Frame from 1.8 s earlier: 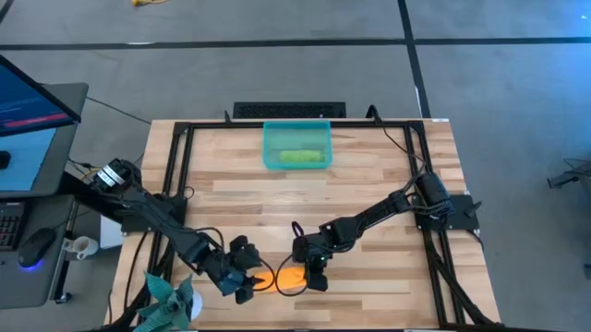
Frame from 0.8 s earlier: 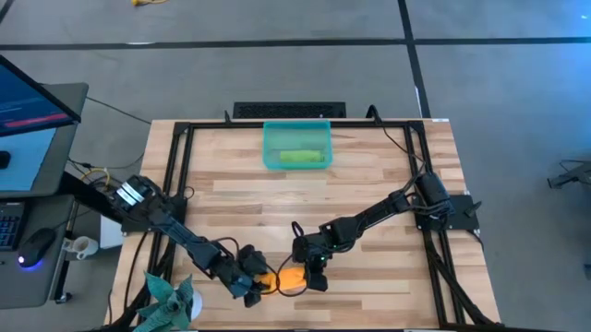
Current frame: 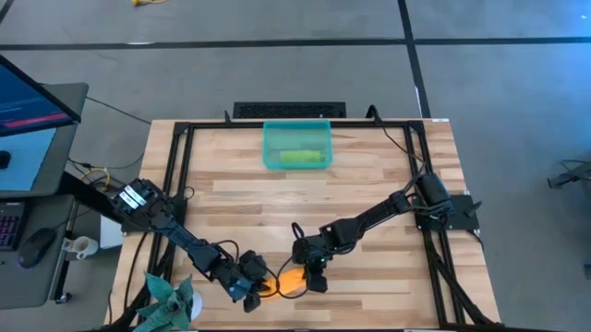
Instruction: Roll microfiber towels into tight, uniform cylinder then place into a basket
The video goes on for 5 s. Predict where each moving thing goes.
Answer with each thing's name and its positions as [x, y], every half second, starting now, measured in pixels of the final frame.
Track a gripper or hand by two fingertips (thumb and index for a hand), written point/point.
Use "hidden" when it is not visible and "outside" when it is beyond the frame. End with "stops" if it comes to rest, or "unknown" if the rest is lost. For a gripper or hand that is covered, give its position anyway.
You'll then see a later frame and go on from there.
rolled orange towel: [282, 281] [284, 248] [287, 214] [289, 181] [293, 147] [298, 129] [298, 138] [300, 139] stops
hand on the right: outside outside outside outside outside [350, 323]/[350, 314] [351, 322]/[351, 312] [351, 320]/[350, 311] [354, 319]/[354, 311] [357, 318]/[363, 310] outside
robot's left gripper: [267, 288]/[268, 289] [265, 267]/[265, 268] [272, 231]/[272, 231] [274, 181]/[274, 182] [278, 138]/[278, 138] [284, 123]/[284, 124] [281, 133]/[282, 135] [280, 126]/[281, 132] [281, 112]/[282, 116] [280, 112]/[281, 117] [273, 134]/[274, 139]
robot's right gripper: [304, 275]/[304, 274] [304, 263]/[304, 262] [308, 229]/[308, 228] [307, 183]/[307, 182] [308, 142]/[308, 141] [314, 131]/[314, 130] [315, 138]/[315, 137] [317, 141]/[317, 140] [318, 144]/[319, 139] [321, 142]/[323, 130] [337, 155]/[338, 144]

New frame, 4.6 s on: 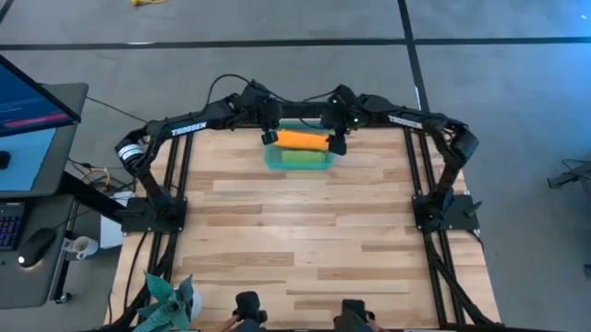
robot's left gripper: [279, 112]/[280, 117] [272, 142]/[273, 146] [252, 176]/[252, 181] [227, 199]/[225, 204] [229, 202]/[228, 207] [230, 198]/[229, 203] stops
robot's right gripper: [324, 142]/[326, 130] [340, 163]/[341, 151] [343, 193]/[342, 179] [348, 199]/[346, 185] [353, 193]/[351, 180] [356, 193]/[355, 180] [355, 178]/[357, 166] [355, 181]/[357, 169] stops

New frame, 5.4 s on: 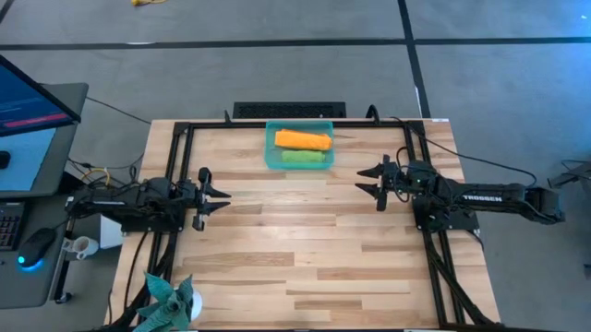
hand on the right: outside outside [15, 249]/[27, 237] [9, 253]/[19, 241] [0, 259]/[8, 248] outside outside outside outside outside outside

